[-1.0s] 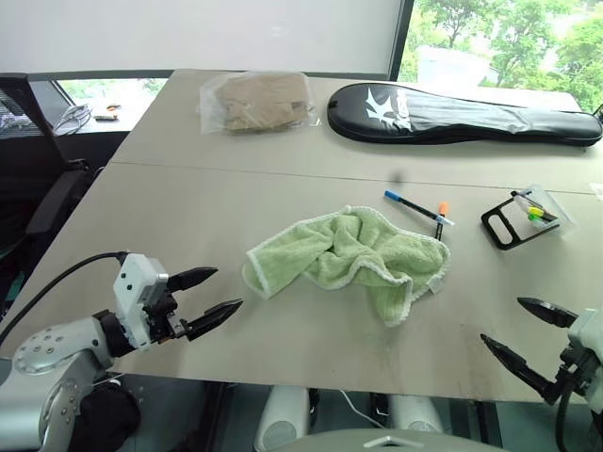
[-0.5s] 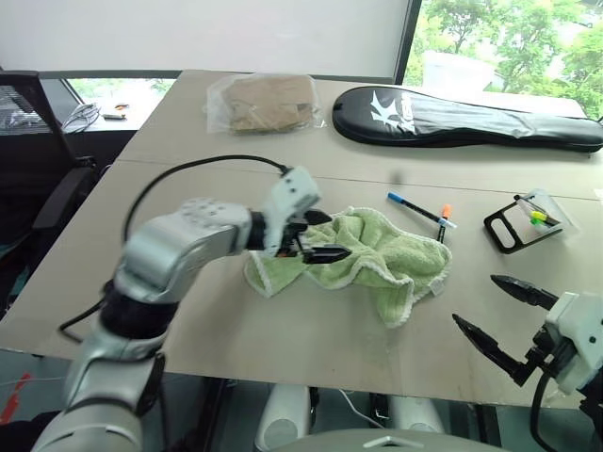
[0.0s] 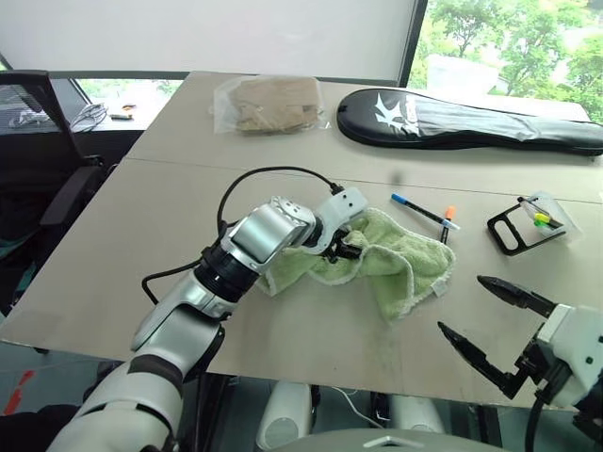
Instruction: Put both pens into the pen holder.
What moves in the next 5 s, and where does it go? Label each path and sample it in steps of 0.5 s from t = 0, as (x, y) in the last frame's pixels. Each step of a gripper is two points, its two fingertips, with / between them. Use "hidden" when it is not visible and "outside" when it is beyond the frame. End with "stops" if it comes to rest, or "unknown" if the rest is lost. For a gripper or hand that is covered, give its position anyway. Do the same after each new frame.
green towel: (355, 260) (222, 227) (195, 233) (177, 239) stops
blue-capped pen: (419, 208) (419, 208) (419, 208) (418, 208) (418, 199) (426, 175) (433, 151) (503, 150) (517, 161) (518, 184) (522, 199)
left gripper: (354, 235)/(364, 251) (226, 209)/(227, 214) (212, 207)/(233, 218) (286, 219)/(303, 247) (305, 227)/(322, 258) (310, 225)/(328, 256) (316, 223)/(333, 255) (332, 213)/(347, 245) (348, 213)/(360, 247) (344, 212)/(357, 247) (337, 212)/(351, 244)
right gripper: (477, 276)/(437, 322) (445, 256)/(411, 306) (442, 233)/(410, 269) (422, 198)/(398, 213) (408, 177)/(390, 192) (419, 150)/(406, 161) (430, 123)/(422, 130) (502, 118)/(492, 124) (512, 130)/(498, 138) (528, 148)/(497, 167) (516, 155)/(466, 179)

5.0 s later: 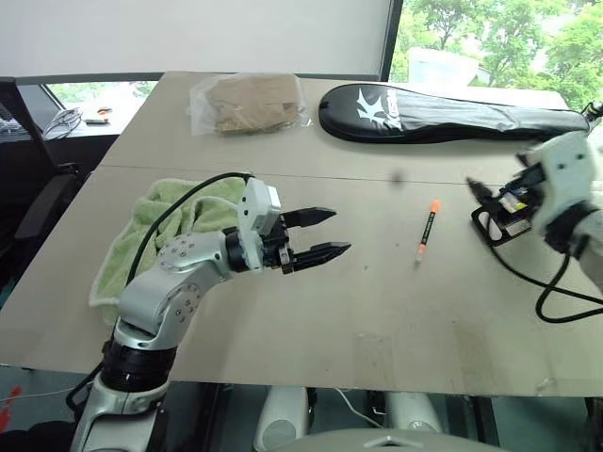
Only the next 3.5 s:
orange-capped pen: (433, 234) (433, 234) (430, 223) (464, 176) (516, 155) (513, 176) (530, 203) (530, 207)
left gripper: (337, 212)/(351, 244) (339, 216)/(353, 248) (334, 218)/(351, 248) (337, 217)/(353, 247) (348, 213)/(361, 246) (344, 213)/(357, 245) (338, 211)/(352, 244) (320, 202)/(338, 231)
right gripper: (516, 155)/(466, 179) (449, 215)/(424, 222) (435, 202)/(426, 205) (460, 151)/(451, 155) (506, 124)/(494, 130) (500, 143)/(484, 155) (524, 165)/(486, 197) (497, 206)/(460, 241)

